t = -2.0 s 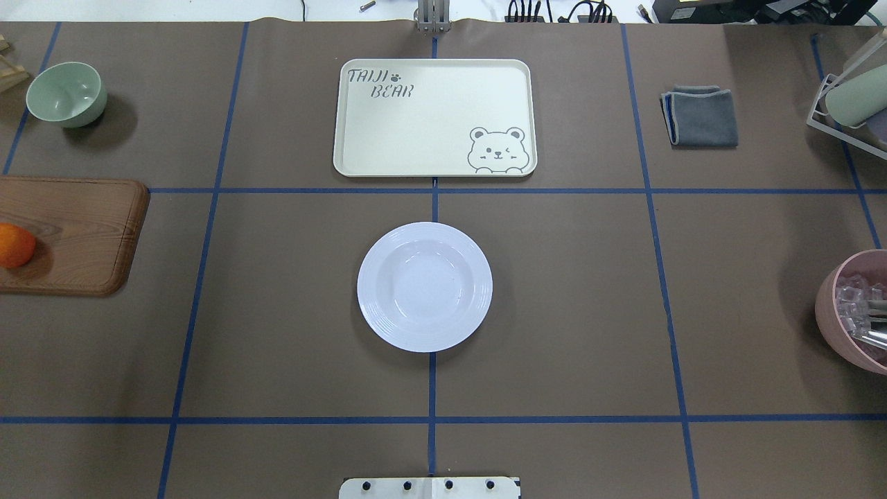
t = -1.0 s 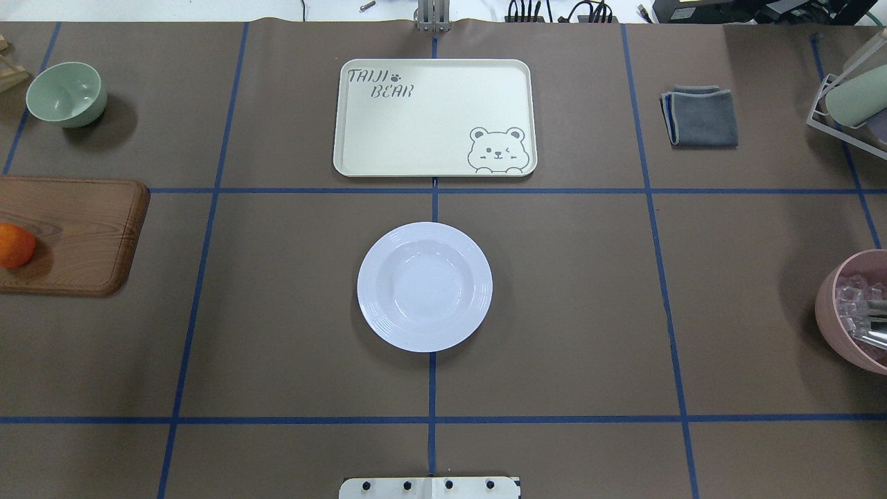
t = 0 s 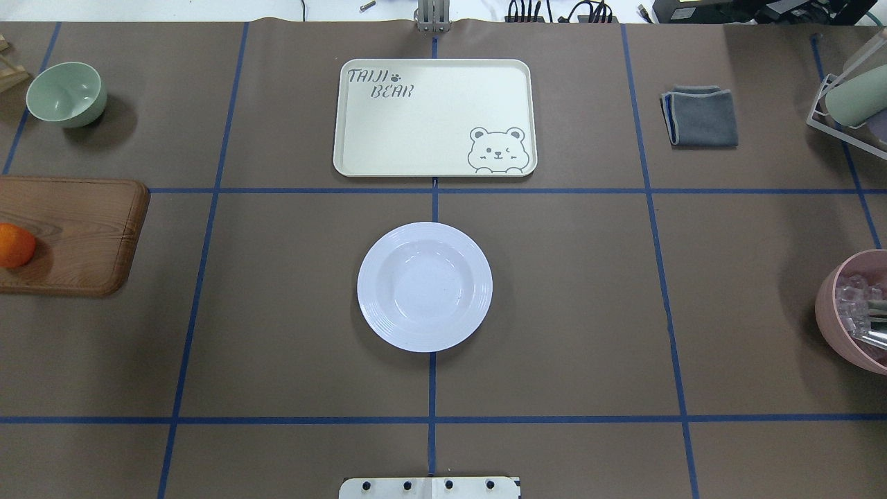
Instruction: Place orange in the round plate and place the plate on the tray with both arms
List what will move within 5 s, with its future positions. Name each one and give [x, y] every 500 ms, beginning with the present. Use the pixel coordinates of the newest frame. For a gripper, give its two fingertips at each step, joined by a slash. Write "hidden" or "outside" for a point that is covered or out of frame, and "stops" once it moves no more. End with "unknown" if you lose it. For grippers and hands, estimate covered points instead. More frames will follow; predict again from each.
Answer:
orange: [11, 245] [11, 245] [11, 245] [11, 245] [36, 233] [162, 204] [280, 221] [385, 250] [418, 273] [428, 291] [428, 291]
robot's left gripper: outside outside/[8, 217] outside/[25, 233] outside/[37, 245] [20, 243]/[56, 244] [136, 200]/[177, 191] [313, 245]/[356, 231] [382, 259]/[421, 243] [400, 282]/[438, 268] [392, 280]/[441, 262] [311, 211]/[364, 191]
robot's right gripper: outside outside outside outside outside outside outside [760, 156]/[809, 168] [715, 162]/[760, 179] [669, 173]/[714, 187] [564, 217]/[604, 232]

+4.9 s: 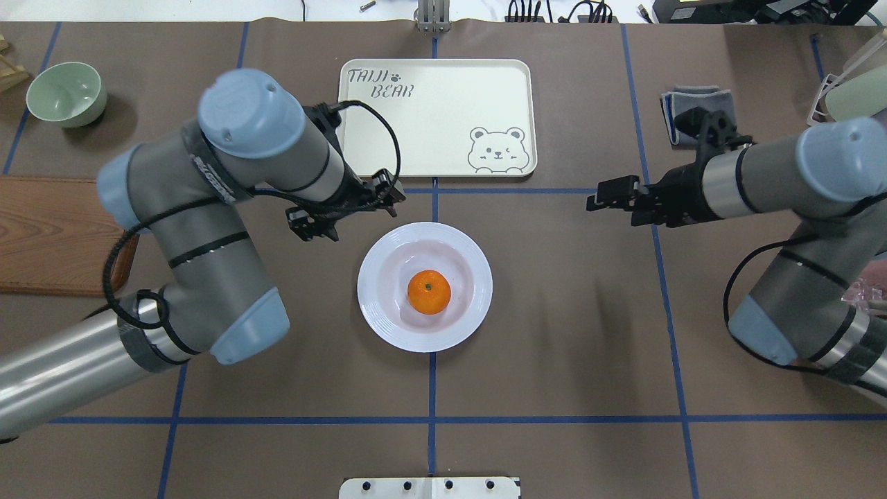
orange: [428, 291] [428, 291] [428, 291] [425, 291] [424, 291] [422, 291] [407, 284] [392, 246] [378, 209] [382, 156] [411, 103]
white round plate: [424, 287] [424, 287] [423, 287] [421, 287] [420, 287] [418, 287] [406, 279] [399, 248] [391, 216] [399, 167] [424, 113]
robot's left gripper: [334, 231]/[386, 210] [197, 135]/[255, 121] [128, 108]/[188, 100] [101, 110]/[161, 105] [92, 106]/[153, 101] stops
robot's right gripper: [585, 206]/[627, 221] [500, 242]/[534, 263] [468, 253]/[500, 276] [454, 251]/[486, 274] [450, 255]/[482, 278] [439, 267]/[471, 290] [425, 270]/[457, 293] [422, 271]/[438, 284] [420, 247]/[421, 249] [445, 168]/[446, 170] [468, 109]/[469, 111]

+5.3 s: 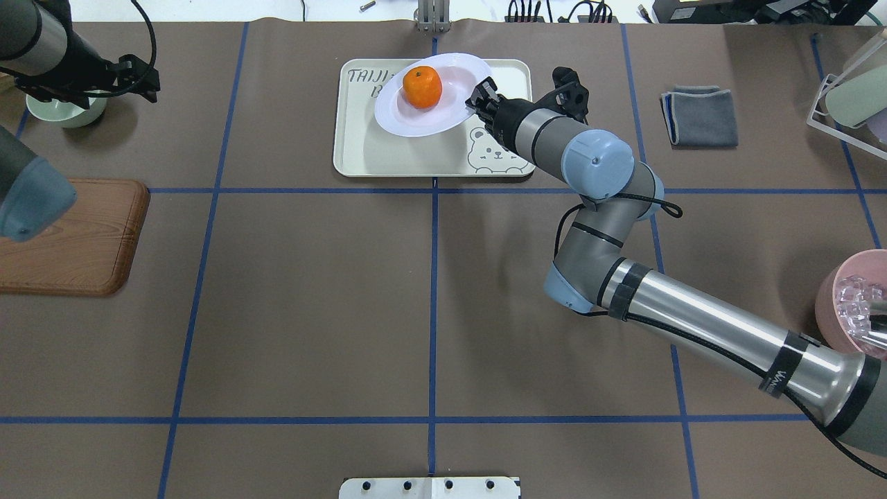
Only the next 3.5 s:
robot's left gripper: [93, 105]/[154, 99] [91, 105]/[152, 100] [90, 107]/[151, 101] [72, 117]/[134, 114] outside/[8, 162] outside outside outside
robot's right gripper: [474, 102]/[475, 104] [480, 105]/[484, 112] [552, 112]/[589, 132] [701, 120]/[758, 128] outside outside outside outside

